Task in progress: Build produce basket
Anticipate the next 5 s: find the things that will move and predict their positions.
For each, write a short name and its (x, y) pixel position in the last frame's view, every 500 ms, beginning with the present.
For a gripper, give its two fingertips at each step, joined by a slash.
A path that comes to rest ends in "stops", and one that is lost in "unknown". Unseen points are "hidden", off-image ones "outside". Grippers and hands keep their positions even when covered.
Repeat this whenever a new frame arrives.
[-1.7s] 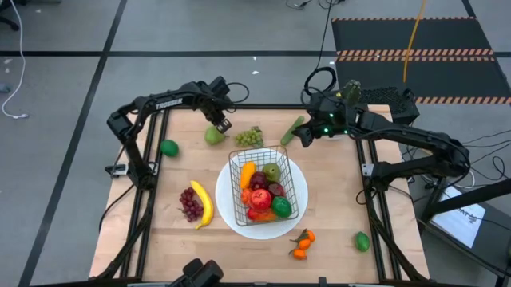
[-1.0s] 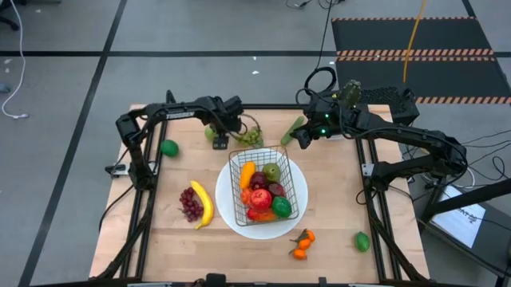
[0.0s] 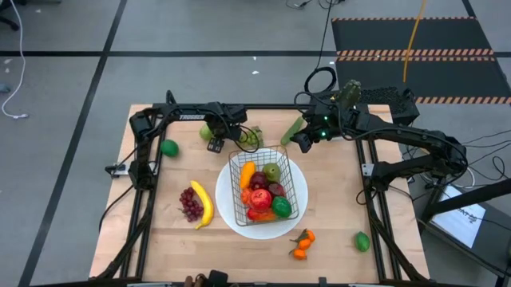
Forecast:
green pear: (210, 132) (210, 130) (209, 129) (209, 129) (207, 129) (207, 130) (209, 132) (216, 130) (234, 117) (257, 105) (278, 99)
robot's left gripper: (222, 132)/(218, 142) (220, 131)/(216, 141) (221, 130)/(215, 139) (219, 127)/(213, 136) (218, 131)/(211, 138) (216, 133)/(212, 138) (220, 132)/(217, 139) (227, 128)/(226, 135) (245, 111)/(246, 120) (267, 91)/(270, 100) (285, 81)/(289, 90)
robot's right gripper: (290, 139)/(294, 136) (290, 140)/(293, 137) (290, 142)/(293, 138) (289, 147)/(292, 143) (289, 152)/(291, 148) (289, 161)/(290, 156) (290, 162)/(290, 157) (291, 163)/(292, 158) (295, 161)/(295, 156) (296, 161)/(297, 155) (299, 160)/(300, 155)

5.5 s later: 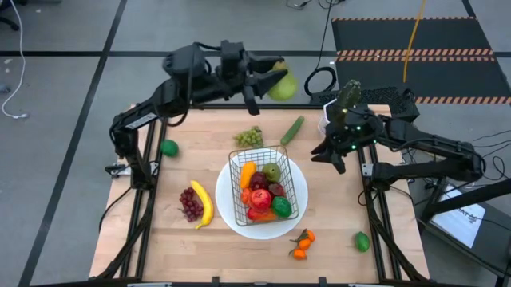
green pear: (281, 82) (274, 90) (274, 90) (275, 100) (275, 109) (275, 118) (272, 125) (270, 132) (264, 141) (256, 151) (248, 162)
robot's left gripper: (283, 61)/(287, 71) (277, 68)/(278, 82) (278, 77)/(279, 94) (278, 94)/(280, 111) (278, 109)/(278, 127) (281, 108)/(281, 125) (280, 102)/(282, 116) (278, 106)/(281, 113) (271, 132)/(277, 140) (264, 167)/(269, 174) (258, 160)/(262, 169)
robot's right gripper: (311, 160)/(311, 154) (319, 152)/(320, 147) (316, 143)/(316, 140) (316, 133)/(315, 132) (315, 130)/(315, 128) (318, 131)/(316, 128) (329, 136)/(325, 132) (331, 137)/(327, 132) (335, 146)/(331, 140) (337, 148)/(333, 143) (332, 144)/(329, 139)

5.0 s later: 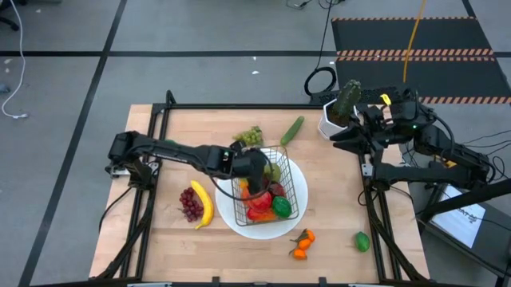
robot's left gripper: (258, 160)/(262, 169) (256, 156)/(258, 164) (253, 156)/(256, 168) (252, 151)/(257, 162) (234, 149)/(237, 155) (223, 156)/(226, 162) (235, 160)/(237, 166) (237, 160)/(240, 166) (240, 160)/(243, 166) stops
robot's right gripper: (332, 144)/(329, 139) (325, 138)/(323, 133) (321, 134)/(320, 130) (320, 129)/(320, 126) (318, 143)/(318, 141) (331, 193)/(335, 192) (359, 227)/(368, 223) (359, 236)/(375, 228) (351, 248)/(367, 242) (352, 252)/(368, 246) (356, 246)/(372, 239)

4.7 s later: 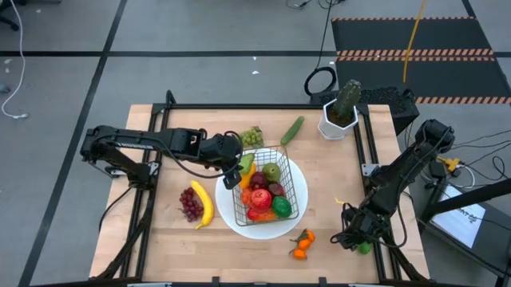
green lime: (363, 245) (364, 245) (363, 246) (362, 248) (352, 255) (333, 247) (319, 225) (319, 194) (320, 168) (319, 155) (315, 146)
robot's left gripper: (240, 162)/(243, 168) (240, 162)/(243, 168) (240, 161)/(243, 167) (241, 161)/(243, 167) (240, 161)/(243, 167) (240, 160)/(243, 166) (242, 159)/(245, 164) (248, 155)/(251, 161) (256, 138)/(260, 142) stops
robot's right gripper: (353, 251)/(369, 245) (357, 244)/(372, 237) (356, 246)/(370, 239) (357, 247)/(366, 243) (349, 257)/(358, 254) (332, 246)/(339, 246) (312, 226)/(316, 227) (311, 192)/(311, 191) (323, 165)/(320, 161) (323, 157)/(319, 149) (321, 148)/(319, 135)

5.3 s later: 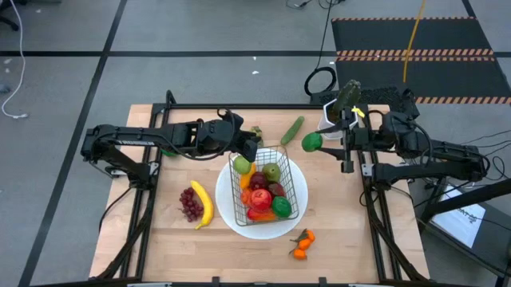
green lime: (312, 142) (307, 143) (307, 143) (307, 139) (306, 141) (303, 148) (295, 140) (279, 143) (271, 149) (273, 151) (270, 157)
robot's left gripper: (256, 134)/(261, 137) (256, 134)/(260, 138) (256, 134)/(260, 138) (256, 134)/(260, 138) (257, 141)/(260, 146) (252, 156)/(255, 161) (243, 171)/(246, 177) (238, 168)/(241, 173) (233, 162)/(237, 167) (232, 145)/(236, 149) (219, 135)/(224, 138)
robot's right gripper: (316, 147)/(315, 134) (311, 149)/(311, 135) (310, 149)/(310, 135) (310, 142)/(310, 130) (309, 140)/(309, 136) (305, 144)/(305, 146) (304, 136)/(305, 138) (281, 140)/(282, 142) (270, 145)/(275, 140) (274, 152)/(278, 144) (278, 157)/(281, 146)

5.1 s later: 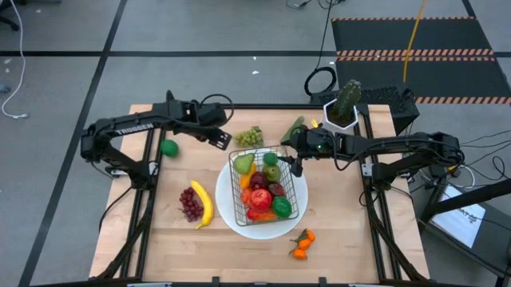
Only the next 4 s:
green lime: (270, 159) (260, 163) stops
dark green lime: (168, 147) (168, 147) (168, 147) (168, 147) (169, 147) (172, 149) (174, 149) (182, 145) (204, 126)
robot's left gripper: (213, 135)/(218, 138) (188, 130)/(202, 134) (172, 142)/(186, 145) (157, 146)/(177, 146) (159, 147)/(179, 144) (161, 152)/(180, 148) (166, 150)/(184, 148) (172, 148)/(189, 147) (199, 125)/(215, 126)
robot's right gripper: (278, 157)/(281, 144) (279, 141)/(284, 128) (284, 132)/(289, 121) (284, 132)/(289, 121) (286, 126)/(292, 115) (287, 130)/(292, 118) (288, 131)/(292, 119) (288, 131)/(292, 119) (286, 126)/(292, 116)

